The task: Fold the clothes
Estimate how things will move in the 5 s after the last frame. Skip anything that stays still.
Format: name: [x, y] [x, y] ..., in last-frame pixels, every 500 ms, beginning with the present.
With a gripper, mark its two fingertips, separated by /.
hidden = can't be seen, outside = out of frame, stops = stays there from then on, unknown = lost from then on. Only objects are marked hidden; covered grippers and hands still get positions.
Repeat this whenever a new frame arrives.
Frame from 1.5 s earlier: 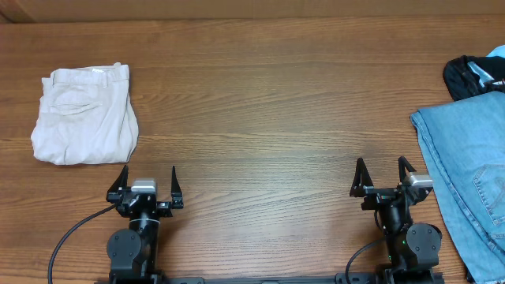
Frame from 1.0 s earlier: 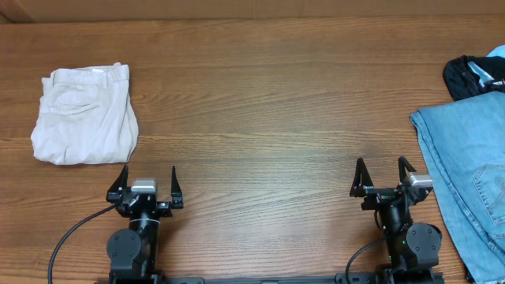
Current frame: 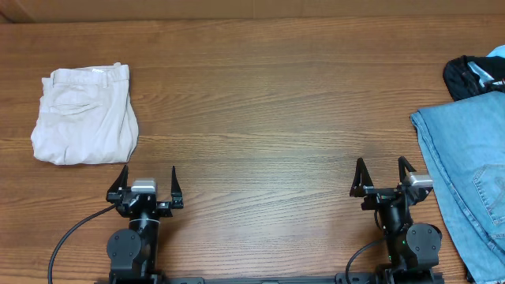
robot's left gripper: [128, 166]/[172, 167] [128, 166]/[172, 167] [128, 166]/[172, 167] [128, 166]/[172, 167] [128, 166]/[172, 167] [128, 166]/[172, 167] [128, 166]/[172, 167] [129, 166]/[173, 167] [126, 170]/[169, 167] [116, 160]/[163, 155] [121, 154]/[167, 149]
robot's right gripper: [360, 159]/[400, 158] [360, 160]/[400, 159] [360, 159]/[400, 159] [360, 159]/[400, 158] [360, 159]/[400, 159] [360, 159]/[400, 158] [360, 160]/[400, 159] [360, 159]/[400, 158] [365, 159]/[406, 159] [374, 143]/[415, 153] [397, 126]/[435, 147]

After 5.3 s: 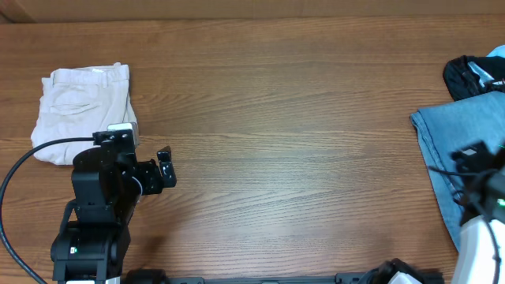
blue jeans: [475, 174] [475, 174] [475, 174] [475, 174] [475, 174] [472, 170] [376, 161] stops
robot's left gripper: [122, 154]/[168, 149] [123, 153]/[168, 148] [123, 153]/[168, 148] [123, 153]/[168, 148] [123, 153]/[168, 148] [123, 152]/[168, 147] [123, 151]/[169, 146] [160, 146]/[200, 144] [236, 148]/[270, 149] [240, 128]/[270, 124] [253, 118]/[263, 117]
robot's right gripper: [472, 151]/[495, 191] [503, 200]/[503, 240] [496, 212]/[494, 248] [499, 221]/[495, 248] [499, 230]/[499, 231] [457, 82]/[457, 82] [303, 97]/[326, 92] [419, 87]/[459, 105] [442, 93]/[480, 118] stops

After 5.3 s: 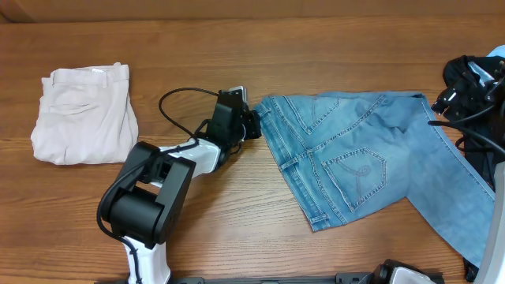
blue jeans: [378, 160] [326, 150] [276, 140] [280, 140] [290, 138] [299, 136] [240, 139] [235, 147] stops
robot's left gripper: [255, 117]/[255, 117] [160, 74]/[170, 70] [169, 186]/[202, 170] [165, 210]/[198, 193] [186, 200]/[187, 200] [170, 130]/[171, 130] [128, 68]/[129, 68] [116, 91]/[117, 90] stops
robot's right gripper: [441, 96]/[478, 121] [441, 96]/[478, 121] [441, 96]/[478, 121] [440, 97]/[478, 122] [440, 97]/[478, 122] [427, 118]/[462, 141] [386, 159]/[416, 181] [390, 179]/[414, 208] [405, 198]/[417, 222] [414, 204]/[414, 206] [414, 196]/[420, 209]

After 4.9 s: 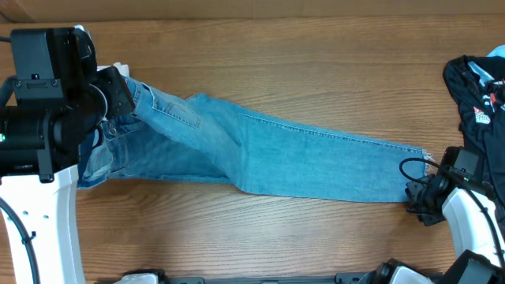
blue jeans: [234, 147] [234, 147] [234, 146] [250, 142] [260, 139] [254, 138] [249, 137] stops
folded white trousers: [85, 116] [85, 116] [85, 116] hidden [85, 116] [85, 116] [85, 116] [85, 116] [81, 117] [67, 122] [54, 128]
robot's left gripper: [115, 90]/[116, 90] [115, 93]/[117, 92] [115, 93]/[116, 92] [106, 74]/[108, 73] [102, 69]/[120, 61] [47, 111]/[67, 96] [84, 112]/[84, 112] [72, 108]/[72, 108] [75, 130]/[75, 130] [36, 145]/[36, 144] [16, 129]/[20, 125]
robot's right gripper: [414, 197]/[420, 209] [414, 193]/[420, 205] [421, 200]/[421, 200] [461, 127]/[461, 127] [446, 110]/[452, 119] [438, 125]/[444, 132] [416, 127]/[419, 129] [415, 129]/[419, 131] stops

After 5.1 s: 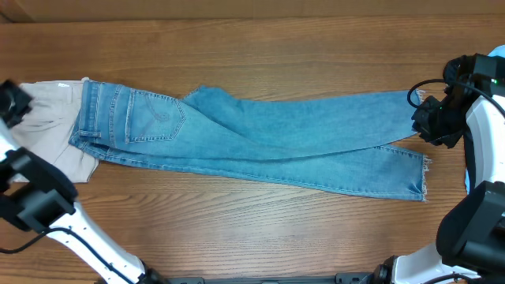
blue jeans: [248, 139] [248, 139] [248, 139] [248, 139] [248, 139] [248, 139] [242, 136] [222, 124] [229, 129] stops
robot's left gripper: [28, 113]/[35, 107] [131, 102]/[142, 98] [113, 127]/[129, 120] [103, 157]/[121, 144] [107, 153]/[123, 140] [111, 140]/[116, 136] [116, 141]/[116, 141] [50, 42]/[77, 16] [92, 146]/[125, 120] [119, 141]/[151, 124] [121, 141]/[153, 124]
robot's right gripper: [412, 129]/[421, 136] [411, 137]/[424, 147] [420, 135]/[437, 151] [411, 141]/[427, 157] [410, 142]/[427, 158] [410, 142]/[427, 158] [410, 142]/[427, 158] [410, 143]/[427, 159] [412, 143]/[430, 158] [386, 147]/[401, 162] [381, 142]/[394, 156]

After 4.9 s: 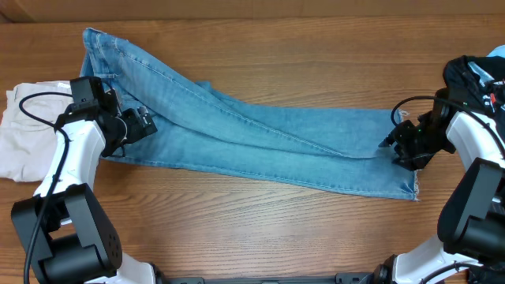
blue jeans: [229, 129] [229, 129] [229, 129] [228, 127] [227, 125] [235, 121] [244, 118] [243, 119] [242, 122] [250, 138] [252, 142]
folded white trousers: [47, 131] [47, 131] [47, 131] [47, 131] [47, 131] [47, 131] [47, 131] [47, 131] [47, 131] [49, 139] [49, 141]
robot's left gripper: [121, 141]/[153, 124] [121, 142]/[153, 125] [121, 143]/[153, 126] [122, 144]/[154, 127] [122, 144]/[154, 127] [122, 145]/[154, 128] [122, 144]/[154, 128] [121, 142]/[151, 128] [130, 159]/[156, 146] [137, 198]/[163, 182] [125, 158]/[154, 140]
robot's right gripper: [380, 145]/[393, 160] [384, 143]/[397, 157] [385, 143]/[395, 155] [386, 146]/[392, 152] [392, 143]/[392, 144] [447, 59]/[450, 66] [427, 135]/[435, 143] [400, 173]/[409, 181] [400, 180]/[408, 188] [427, 190]/[433, 200] [437, 151]/[446, 162]

